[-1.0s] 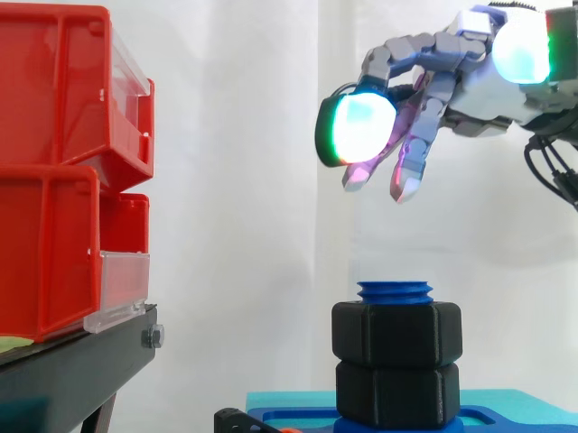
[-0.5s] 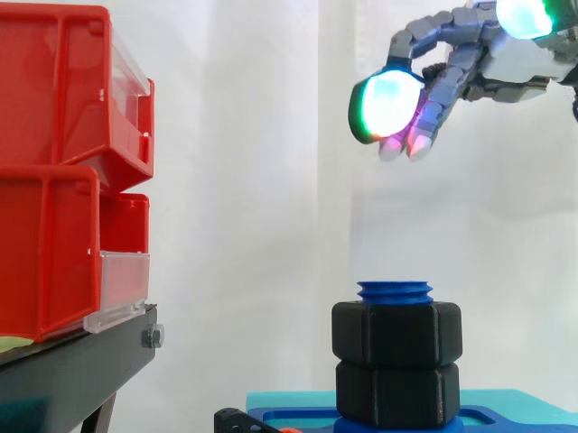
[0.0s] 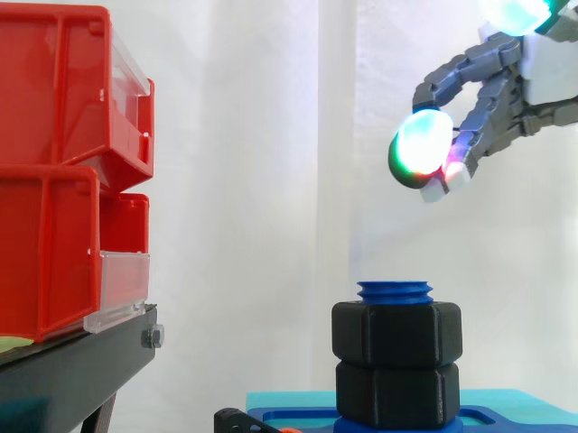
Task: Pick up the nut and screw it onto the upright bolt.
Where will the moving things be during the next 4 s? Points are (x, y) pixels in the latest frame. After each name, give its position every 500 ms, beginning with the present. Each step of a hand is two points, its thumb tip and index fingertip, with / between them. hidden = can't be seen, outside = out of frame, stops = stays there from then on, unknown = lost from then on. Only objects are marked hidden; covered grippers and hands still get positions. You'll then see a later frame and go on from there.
five-fingered robot hand: (509, 4)/(415, 170) (541, 2)/(471, 119) (572, 0)/(526, 69) (576, 0)/(511, 126) (576, 0)/(493, 142) (576, 0)/(491, 142) (576, 0)/(492, 142) stops

